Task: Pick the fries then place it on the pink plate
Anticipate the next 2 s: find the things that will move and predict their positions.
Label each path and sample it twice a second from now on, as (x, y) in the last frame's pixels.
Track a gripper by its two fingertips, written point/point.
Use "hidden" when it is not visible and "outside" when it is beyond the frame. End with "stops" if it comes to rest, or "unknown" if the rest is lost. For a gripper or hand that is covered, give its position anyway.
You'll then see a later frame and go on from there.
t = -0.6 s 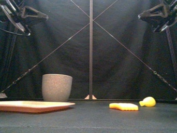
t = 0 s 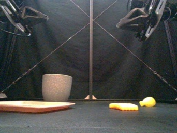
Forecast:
left gripper: (48, 18)/(47, 19) (47, 20)/(46, 21) (47, 21)/(46, 22) (46, 23)/(46, 24) (46, 25)/(45, 26)
right gripper: (117, 26)/(118, 27) (117, 30)/(120, 48) (148, 50)/(157, 70) (142, 67)/(157, 76) (125, 83)/(148, 88)

